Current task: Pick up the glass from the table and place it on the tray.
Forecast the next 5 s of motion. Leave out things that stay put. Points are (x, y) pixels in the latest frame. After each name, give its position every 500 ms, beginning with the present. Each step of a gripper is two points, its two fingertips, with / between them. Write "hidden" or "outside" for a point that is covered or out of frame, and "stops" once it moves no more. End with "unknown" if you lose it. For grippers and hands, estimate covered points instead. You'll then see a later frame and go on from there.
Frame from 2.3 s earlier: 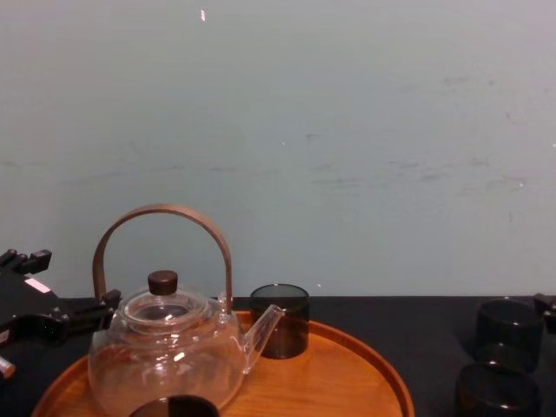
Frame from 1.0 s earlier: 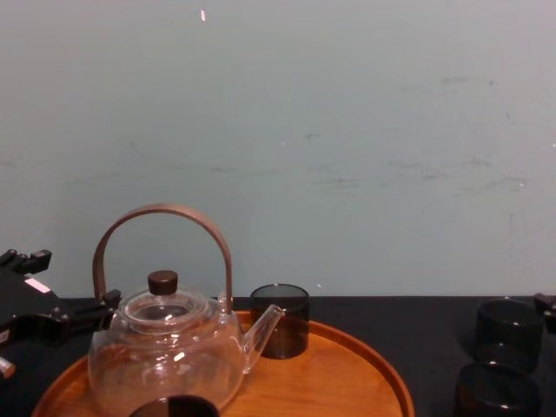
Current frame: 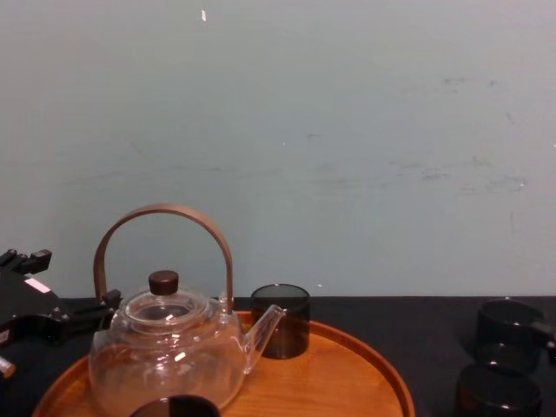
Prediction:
dark smoked glass cup: (498, 402) (498, 402) (498, 402) (498, 402) (498, 402) (497, 400) (490, 400) (486, 400) (486, 400) (452, 375) (378, 368)
right black gripper: (534, 331)/(554, 308) (528, 362)/(554, 341) (522, 392)/(554, 373) (510, 415)/(550, 399) (481, 415)/(523, 399) (464, 415)/(511, 393) (452, 415)/(501, 391) (449, 415)/(497, 392) (448, 415)/(496, 392) (414, 398)/(464, 359) (340, 394)/(392, 350)

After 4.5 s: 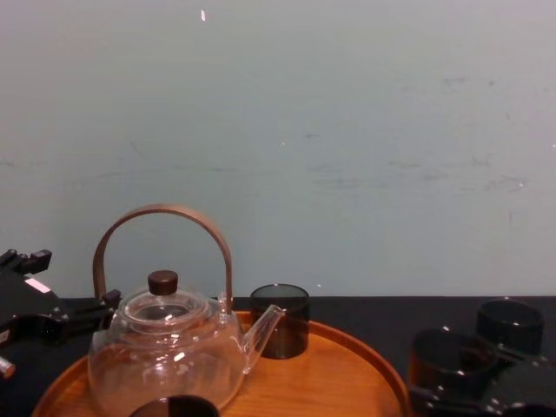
dark smoked glass cup: (452, 375) (378, 368) (322, 374) (298, 399) (276, 412) (270, 414) stops
right black gripper: (414, 398)/(464, 359) (340, 394)/(392, 350) (282, 403)/(337, 355) (259, 415)/(314, 385) (237, 415)/(292, 403) (237, 415)/(293, 409) (241, 415)/(300, 412) (256, 415)/(316, 415) (363, 415)/(419, 394) (461, 411)/(508, 371) (522, 381)/(542, 351)

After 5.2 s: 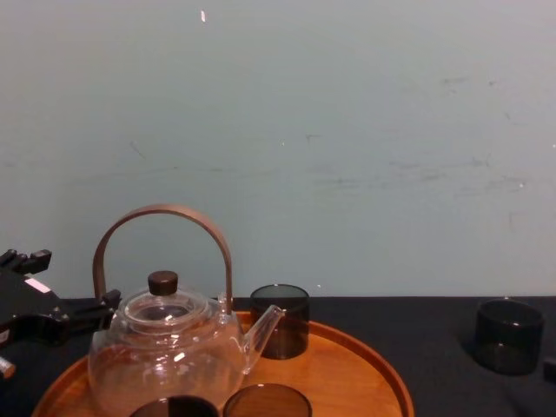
right black gripper: (546, 369)/(554, 342) (526, 347)/(554, 324) (499, 346)/(554, 325) (486, 343)/(554, 327) (482, 341)/(543, 323) (477, 338)/(531, 319) (476, 337)/(524, 318) stops

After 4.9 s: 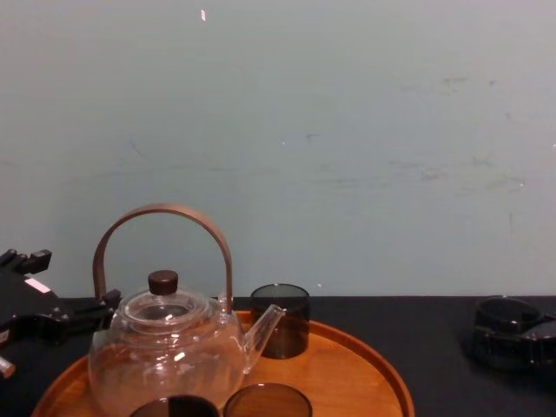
dark smoked glass cup: (506, 334) (506, 334) (506, 334) (506, 334) (506, 334) (508, 333) (499, 322) (463, 305) (404, 306) (361, 318) (341, 340)
right black gripper: (477, 337)/(524, 318) (477, 337)/(524, 318) (477, 337)/(524, 318) (477, 337)/(524, 318) (477, 337)/(524, 318) (477, 336)/(525, 317) (469, 325)/(517, 306) (432, 310)/(480, 289) (374, 311)/(419, 288) (334, 327)/(376, 300) (312, 350)/(356, 321)

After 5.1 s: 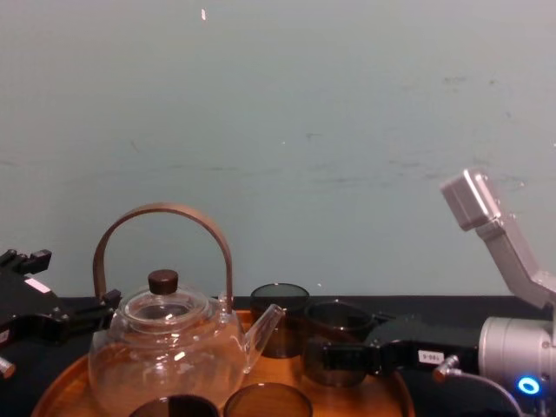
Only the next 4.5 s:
dark smoked glass cup: (338, 344) (330, 356) (328, 359) stops
right black gripper: (308, 354)/(353, 325) (300, 365)/(343, 336) (299, 368)/(342, 339) (299, 369)/(342, 339) (305, 370)/(348, 339) (336, 372)/(379, 342) (368, 374)/(409, 345) (402, 369)/(443, 341) (446, 338)/(491, 315) (490, 307)/(539, 289)

